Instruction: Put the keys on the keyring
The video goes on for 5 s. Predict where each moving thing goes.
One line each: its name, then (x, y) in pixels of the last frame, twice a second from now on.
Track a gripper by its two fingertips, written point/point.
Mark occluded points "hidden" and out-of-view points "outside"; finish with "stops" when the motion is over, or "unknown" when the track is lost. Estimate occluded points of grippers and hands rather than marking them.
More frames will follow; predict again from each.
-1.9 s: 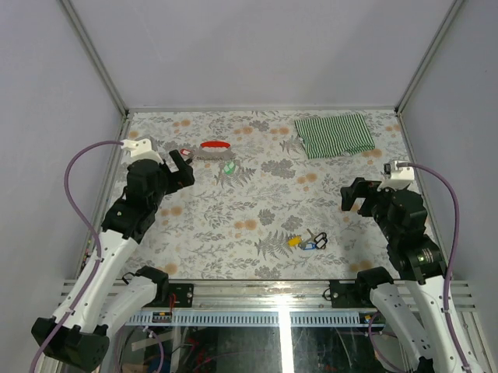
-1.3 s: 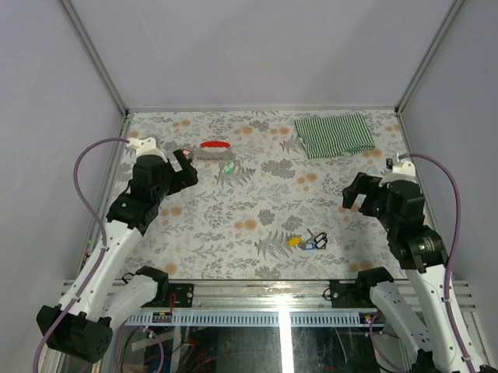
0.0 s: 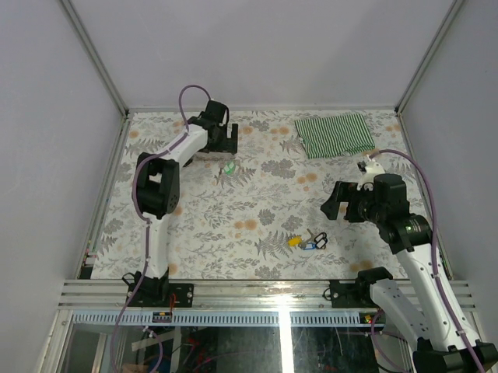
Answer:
metal keyring holder with red handle: (213, 152) (214, 152) (216, 152) (214, 152) (212, 155) (208, 182) (211, 196) (213, 203) stops
robot's left gripper: (205, 151)/(229, 150) (210, 143)/(233, 144) (213, 146)/(235, 147) (208, 147)/(230, 148) (205, 153)/(227, 153) (203, 180)/(227, 178) (210, 193)/(235, 191) (204, 182)/(230, 179) (196, 187)/(221, 182) (206, 196)/(230, 191) (219, 199)/(243, 196)
robot's right gripper: (322, 207)/(346, 207) (320, 208)/(343, 208) (319, 209)/(342, 208) (318, 210)/(341, 209) (317, 210)/(340, 209) (316, 211)/(339, 210) (317, 208)/(339, 209) (321, 205)/(343, 208) (307, 216)/(325, 218) (298, 218)/(314, 218) (297, 219)/(315, 219)

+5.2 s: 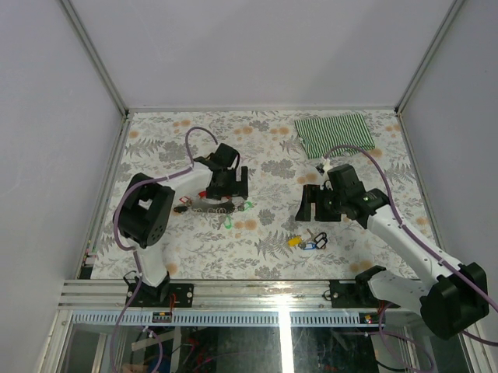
metal keyring holder with red handle: (213, 203) (229, 205) (240, 205) stops
robot's left gripper: (222, 198)/(246, 196) (245, 204)/(269, 204) (252, 192)/(276, 194) (215, 196)/(237, 195) (232, 208)/(244, 210) (237, 199)/(250, 201) (237, 196)/(247, 198) (243, 208)/(249, 210) (245, 211)/(250, 213) stops

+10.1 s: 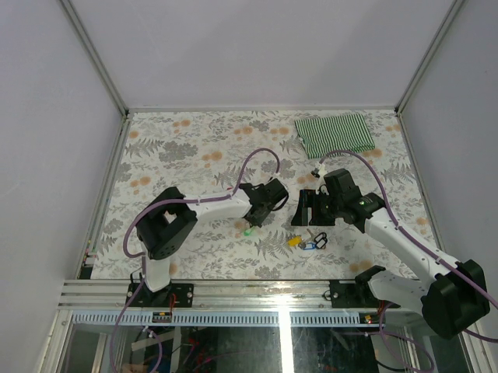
robot's left gripper: (251, 219)/(251, 219) (244, 230)/(245, 231) (250, 209)/(256, 212) (249, 215)/(259, 219) (248, 219)/(260, 224) (252, 221)/(260, 225) (257, 225)/(262, 227) (252, 215)/(258, 217) (238, 218)/(246, 220) stops

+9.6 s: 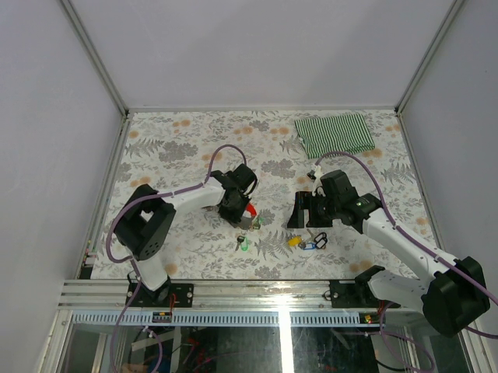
metal keyring holder with red handle: (240, 214) (241, 214) (241, 214) (241, 214) (241, 214) (242, 211) (247, 213) (251, 206) (250, 191) (246, 184) (244, 184)
robot's left gripper: (234, 224)/(236, 224) (237, 224)/(239, 225) (237, 224)/(240, 225) (238, 223)/(241, 224) (239, 225)/(241, 225) (240, 224)/(240, 224) (246, 209)/(246, 209) (250, 190)/(251, 190) (244, 175)/(244, 175) (238, 172)/(238, 172) (240, 173)/(240, 173)
robot's right gripper: (288, 226)/(306, 225) (288, 226)/(306, 225) (288, 226)/(306, 225) (288, 226)/(306, 226) (288, 226)/(306, 226) (288, 226)/(306, 225) (294, 207)/(314, 204) (298, 199)/(317, 191) (291, 196)/(307, 185) (251, 191)/(272, 170) (238, 185)/(259, 160)

